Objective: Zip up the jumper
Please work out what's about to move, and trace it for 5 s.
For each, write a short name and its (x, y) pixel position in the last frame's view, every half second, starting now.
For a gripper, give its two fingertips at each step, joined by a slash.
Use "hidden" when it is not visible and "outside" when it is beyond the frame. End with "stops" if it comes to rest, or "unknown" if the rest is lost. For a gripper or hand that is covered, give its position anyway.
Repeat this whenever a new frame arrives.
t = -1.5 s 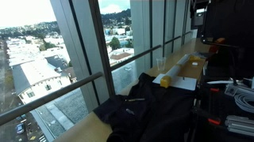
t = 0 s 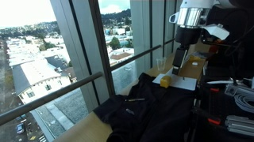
small dark zipper pull: (162, 94) (162, 94) (162, 94) (162, 94) (162, 94) (162, 94) (162, 94) (162, 94) (161, 95) (160, 98) (158, 103)
gripper: (179, 65)/(175, 73) (179, 74)/(174, 82) (169, 79)/(165, 87) (165, 84)/(161, 92) (166, 86)/(163, 95) (167, 88)/(164, 97) (166, 89)/(163, 97) (165, 92)/(163, 95) (163, 94)/(163, 94) (160, 94)/(160, 94) (158, 99)/(158, 100)

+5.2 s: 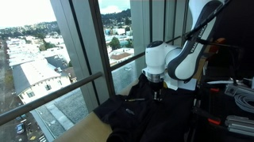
small dark zipper pull: (157, 105) (152, 112) (145, 121) hidden hidden hidden hidden hidden hidden (137, 139) (137, 139)
gripper: (157, 102)/(157, 102) (152, 107)/(152, 108) (146, 115)/(146, 117) (138, 127)/(138, 129) outside outside outside outside (138, 133)/(139, 134) (142, 117)/(144, 126) (146, 90)/(149, 104)

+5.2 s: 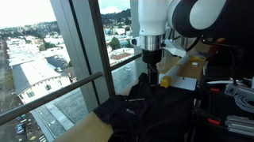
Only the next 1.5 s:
gripper: (150, 77)/(152, 88) (159, 51)/(160, 58) (167, 38)/(166, 41) (169, 30)/(165, 32)

